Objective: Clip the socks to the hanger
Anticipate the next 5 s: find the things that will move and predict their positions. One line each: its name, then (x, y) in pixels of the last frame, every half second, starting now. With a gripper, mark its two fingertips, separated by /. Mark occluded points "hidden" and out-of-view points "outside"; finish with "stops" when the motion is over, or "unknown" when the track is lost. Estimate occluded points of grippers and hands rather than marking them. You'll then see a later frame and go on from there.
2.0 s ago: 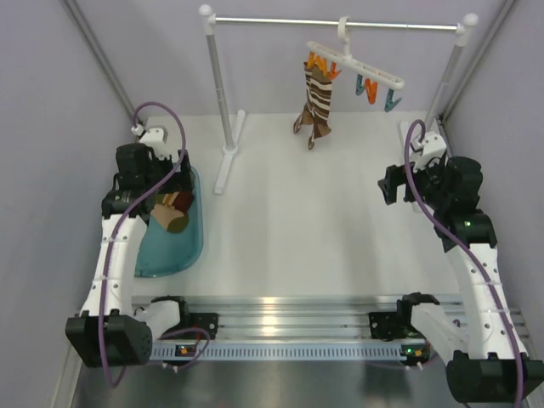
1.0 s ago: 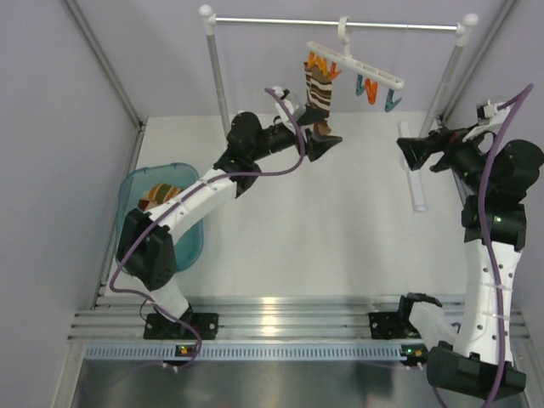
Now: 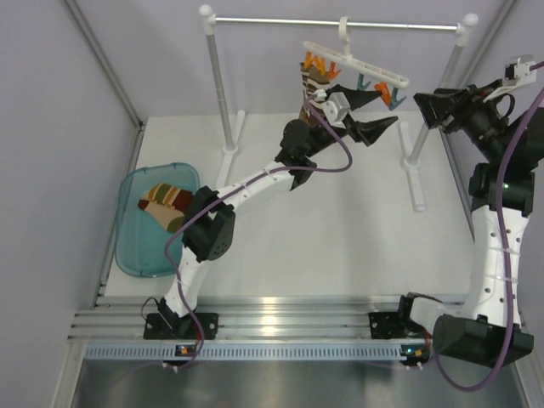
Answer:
pair of brown and white striped socks: (313, 102) (310, 95) (318, 104) (317, 98) (317, 100) stops
robot's left gripper: (383, 93)/(397, 116) (381, 101)/(396, 124) (378, 96)/(393, 121) (366, 100)/(384, 126) (365, 102)/(380, 126) (374, 100)/(384, 115) (369, 104)/(373, 112) (365, 107)/(367, 112) (358, 107)/(360, 112) stops
robot's right gripper: (418, 93)/(436, 89) (402, 94)/(414, 91) (391, 106)/(402, 102) (388, 105)/(394, 102) (383, 106)/(388, 104) (373, 108)/(377, 106) (375, 112)/(388, 94) (382, 108)/(387, 88) (370, 113)/(372, 90) (358, 112)/(359, 93) (359, 106)/(359, 90)

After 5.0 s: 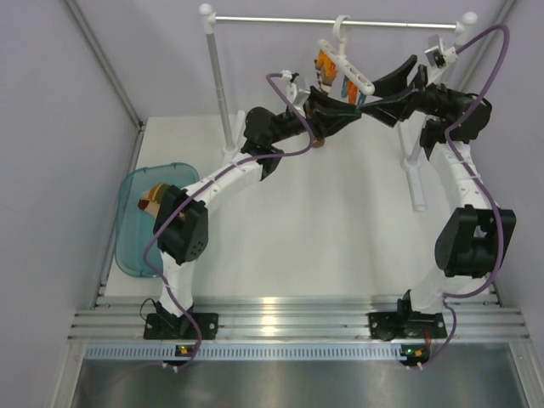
tan striped sock with maroon cuff: (168, 206) (168, 206) (168, 206) (168, 206) (168, 206) (168, 206) (168, 206) (163, 205) (157, 194) (140, 177) (166, 232)
tan striped sock with maroon cuff: hidden hidden hidden hidden hidden hidden hidden (164, 210) (159, 199) (138, 180) (166, 233)
robot's left gripper: (358, 108)/(359, 113) (357, 106)/(358, 113) (331, 117)/(338, 134) (178, 125)/(195, 130) (161, 192)/(170, 195) (168, 193)/(177, 197) (174, 193)/(175, 194) (162, 181)/(162, 181) (144, 167)/(144, 167) (133, 158)/(133, 158) (178, 227)/(179, 227)
robot's right gripper: (358, 107)/(359, 90) (359, 98)/(359, 97) (359, 98)/(359, 97) (364, 96)/(364, 95) stops

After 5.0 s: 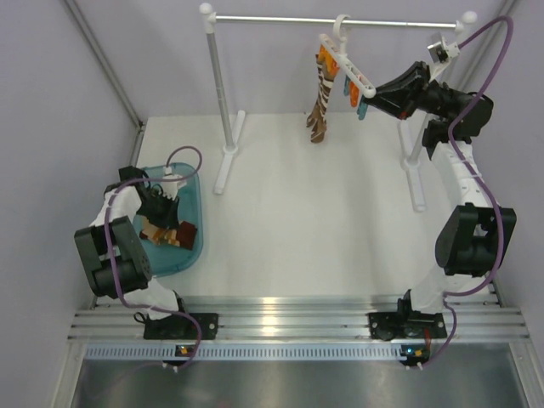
tan striped sock with maroon cuff: (166, 232) (166, 231) (158, 196) (196, 147) (290, 157) (320, 162) (324, 143) (327, 142) (335, 148) (331, 144) (333, 142)
robot's left gripper: (178, 227)/(179, 227) (180, 225)/(180, 225) (163, 183)/(163, 183) (188, 121)/(188, 121) (286, 130)/(286, 130) (317, 134)/(317, 134) (321, 119)/(321, 119) (327, 123)/(327, 123) (334, 123)/(334, 123) stops

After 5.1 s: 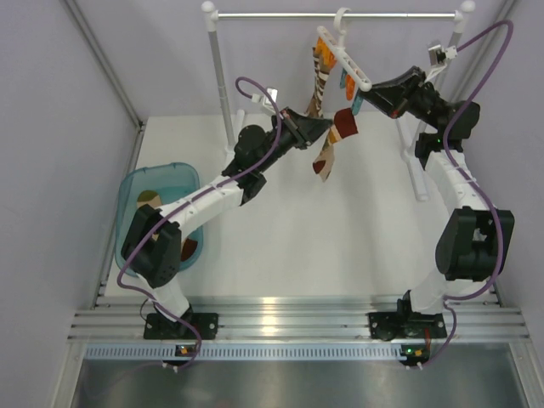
tan striped sock with maroon cuff: (333, 142) (332, 140) (329, 137) (331, 138) (331, 137) (335, 130) (337, 130) (339, 126) (347, 126) (361, 128) (362, 128)
white clip hanger with orange and teal pegs: (343, 61) (343, 59) (344, 57) (343, 55) (343, 54) (342, 53) (341, 52) (341, 52) (344, 52) (347, 50) (342, 50)
pair of brown and white striped socks: (318, 90) (318, 88) (319, 86) (319, 85) (319, 84) (319, 81) (320, 80) (321, 80) (321, 82) (317, 83) (308, 85)
robot's left gripper: (332, 121)/(332, 121) (330, 119)/(330, 119) (327, 116)/(327, 116) (329, 117)/(329, 117) (329, 116)/(329, 116) (332, 111)/(332, 111) (336, 106)/(336, 106) (337, 105)/(337, 105) (337, 109)/(343, 109) (330, 105)/(341, 111) (346, 86)/(358, 95)
robot's right gripper: (358, 90)/(359, 90) (359, 88)/(359, 88) (360, 83)/(360, 83) (358, 83)/(358, 83) (358, 83)/(358, 83) (354, 82)/(354, 81) (350, 82)/(350, 81) (349, 85)/(349, 83) (354, 84)/(355, 82) (374, 77)/(377, 76) (375, 79)/(378, 79)

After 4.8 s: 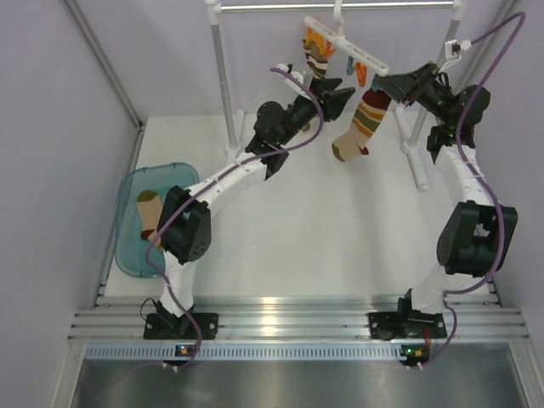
tan striped sock with maroon cuff: (362, 127) (362, 129) (358, 136) (359, 137) (358, 136) (356, 142) (351, 139) (353, 143) (350, 143) stops
white clip hanger with orange and teal pegs: (345, 48) (336, 53) (333, 55) stops
pair of brown and white striped socks: (314, 83) (295, 88) (297, 88) (299, 88) (298, 87) (304, 87) (311, 89) (313, 89) (316, 89) (316, 86) (311, 88)
robot's left gripper: (342, 80)/(354, 88) (350, 86)/(361, 94) (350, 77)/(361, 85) (351, 75)/(357, 79) (352, 78)/(357, 82) (350, 82)/(354, 86) (349, 82)/(352, 86) (350, 85)/(352, 90) (349, 86)/(351, 91) (348, 85)/(352, 93) (315, 111)/(325, 122)
robot's right gripper: (375, 78)/(378, 78) (374, 80)/(378, 80) (369, 86)/(371, 84) (389, 85)/(392, 78) (398, 72)/(403, 68) (369, 77)/(372, 72) (357, 83)/(359, 74) (350, 85)/(351, 74) (342, 85)/(343, 75) (342, 81)/(342, 77) (342, 77)/(342, 74)

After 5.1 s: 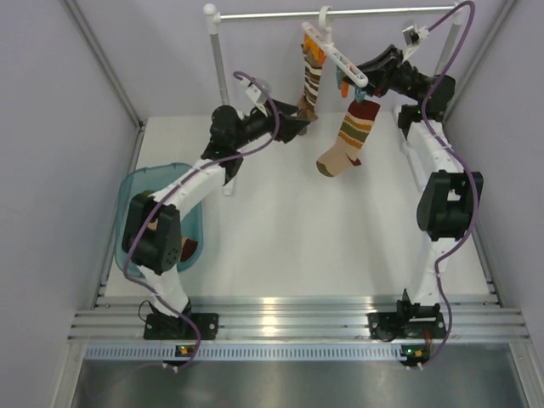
tan striped sock with maroon cuff: (349, 140) (349, 136) (349, 143) (349, 137) (348, 142) (349, 140) (352, 136) (362, 125) (346, 138) (354, 135) (348, 139)
tan striped sock with maroon cuff: (164, 230) (164, 230) (164, 230) (164, 230) (165, 231) (166, 218) (192, 182) (269, 143) (306, 139) (321, 137) (324, 140)
robot's left gripper: (298, 108)/(309, 119) (184, 132)/(202, 136) (179, 203)/(187, 215) (187, 238)/(185, 253) (188, 241)/(186, 252) (190, 225)/(190, 225) (194, 157)/(194, 157) (274, 117)/(274, 117) (317, 111)/(317, 111) (325, 108)/(325, 108) (331, 113)/(331, 113)
robot's right gripper: (342, 77)/(342, 73) (343, 80)/(343, 77) (344, 79)/(344, 77) (343, 81)/(343, 79) (343, 81)/(343, 79) (343, 80)/(343, 78) (346, 73)/(346, 72) (344, 65)/(344, 66) (339, 72)/(340, 73) stops

